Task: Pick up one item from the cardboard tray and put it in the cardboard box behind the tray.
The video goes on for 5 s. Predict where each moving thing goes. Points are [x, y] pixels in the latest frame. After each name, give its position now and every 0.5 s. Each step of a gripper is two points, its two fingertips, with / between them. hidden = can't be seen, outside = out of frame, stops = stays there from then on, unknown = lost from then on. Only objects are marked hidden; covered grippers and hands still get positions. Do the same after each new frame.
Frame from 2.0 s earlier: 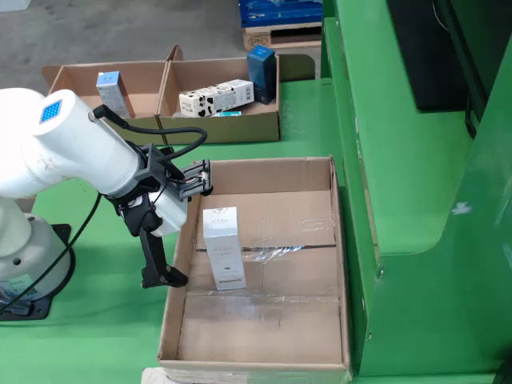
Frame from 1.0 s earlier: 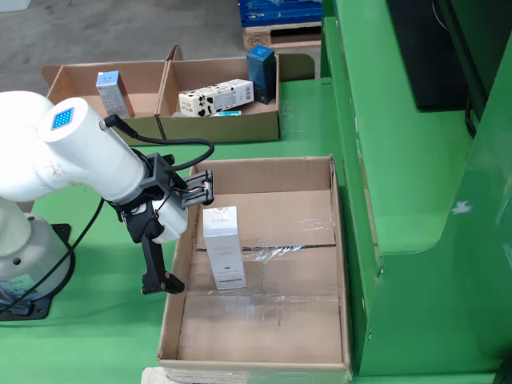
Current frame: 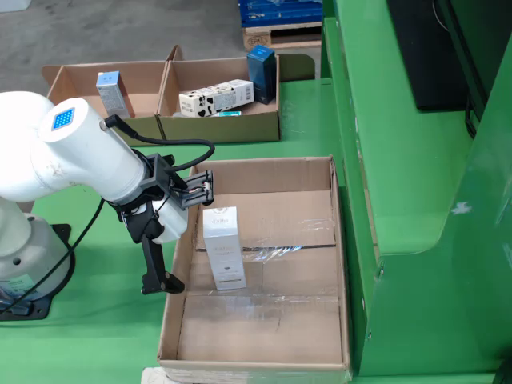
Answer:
robot's right gripper: [180, 226]/[171, 299] [180, 226]/[171, 299] [180, 226]/[171, 299] [180, 225]/[173, 297] [179, 219]/[172, 289] [181, 212]/[175, 281] [188, 210]/[182, 279] [194, 208]/[189, 277] [200, 207]/[197, 276] [205, 205]/[202, 274] [211, 205]/[209, 273]

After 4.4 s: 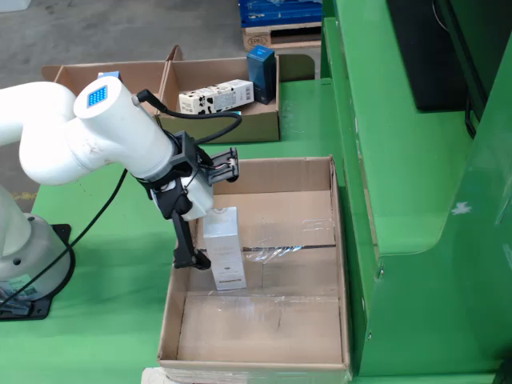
tall white cosmetic carton: [224, 248] [224, 248] [224, 248] [224, 248] [224, 248] [224, 248] [224, 248] [224, 248] [225, 248] [225, 244] [230, 228]
robot's right gripper: [203, 206]/[200, 275] [210, 204]/[208, 272] [214, 206]/[213, 274] [218, 213]/[219, 279] [219, 217]/[220, 279] [222, 230]/[223, 274] [224, 241]/[225, 267] [224, 241]/[225, 267] [224, 241]/[225, 267] [226, 237]/[227, 263] [228, 216]/[230, 242]

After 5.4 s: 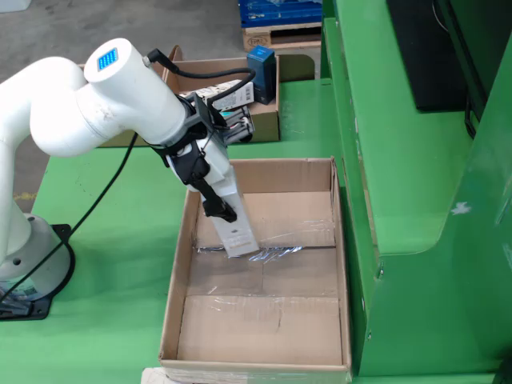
tall white cosmetic carton: [230, 213] [240, 187] [247, 156] [240, 123] [232, 119] [224, 105] [211, 86] [198, 68] [180, 53] [163, 44] [161, 37]
robot's right gripper: [226, 204]/[230, 230] [222, 203]/[226, 227] [239, 146]/[246, 170] [228, 115]/[235, 139] [220, 110]/[231, 131] [216, 88]/[230, 106] [205, 67]/[223, 82] [193, 54]/[212, 66] [173, 41]/[194, 50] [154, 32]/[177, 38] [152, 25]/[174, 30]

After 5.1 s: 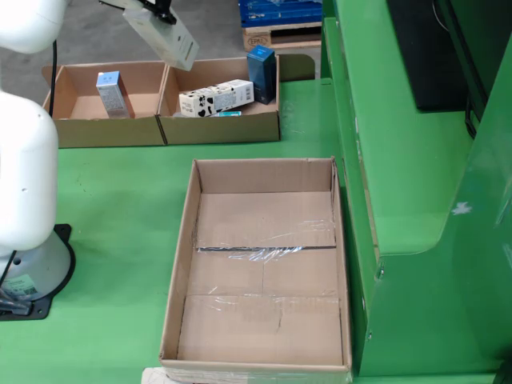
tall white cosmetic carton: [161, 35] [195, 46] [197, 48] [198, 50] [200, 51] [199, 60] [199, 62] [199, 63] [205, 70] [232, 105] [232, 105]
robot's right gripper: [154, 23]/[177, 29] [190, 34]/[211, 40] [217, 28]/[236, 32] [207, 14]/[228, 20] [196, 40]/[216, 48] [194, 49]/[214, 58] [194, 49]/[215, 58] [192, 48]/[216, 58] [181, 43]/[222, 60] [173, 38]/[225, 59] [173, 38]/[225, 59]

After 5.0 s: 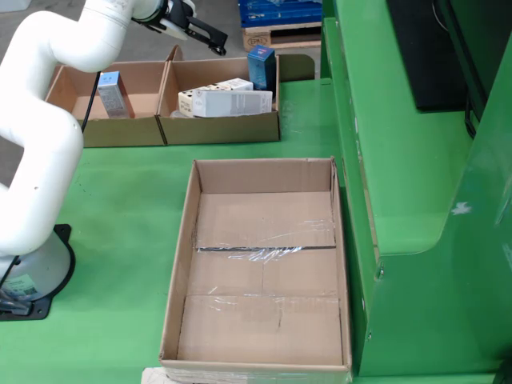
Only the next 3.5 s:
robot's right gripper: [173, 38]/[225, 59] [173, 38]/[225, 59] [173, 38]/[225, 59] [173, 38]/[225, 59] [175, 38]/[226, 59] [194, 30]/[244, 51] [266, 43]/[294, 57] [309, 108]/[308, 157]

